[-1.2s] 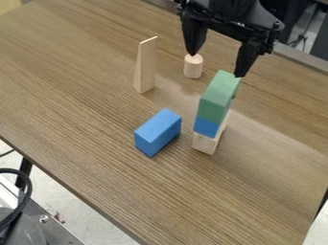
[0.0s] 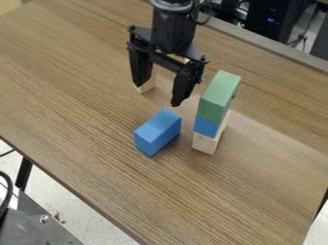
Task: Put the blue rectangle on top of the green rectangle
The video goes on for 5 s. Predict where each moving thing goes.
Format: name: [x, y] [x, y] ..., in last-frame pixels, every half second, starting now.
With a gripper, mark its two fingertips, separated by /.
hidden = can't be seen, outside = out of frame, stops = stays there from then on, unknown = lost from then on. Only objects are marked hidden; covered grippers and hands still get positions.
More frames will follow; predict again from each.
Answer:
blue rectangular block: [158, 132] [158, 132] [158, 132] [158, 132] [159, 124] [175, 83] [184, 47] [187, 26] [200, 37] [217, 57] [218, 66]
black robot gripper: [138, 86]/[175, 106] [135, 96]/[167, 115] [134, 111]/[164, 132] [136, 124]/[162, 143] [142, 121]/[162, 136] [157, 80]/[182, 95] [172, 44]/[190, 59] [185, 20]/[183, 34] [199, 28]/[189, 42] [215, 45]/[204, 59] [216, 53]/[205, 67]

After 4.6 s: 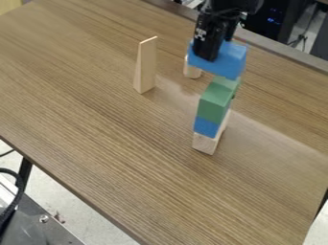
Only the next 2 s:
blue rectangular block: [217, 59] [218, 67] [219, 74] [221, 77] [222, 78]
black robot gripper: [215, 47]/[204, 60] [216, 55]/[205, 69] [218, 61]/[206, 75] [222, 63]/[207, 78] [226, 62]/[204, 81]

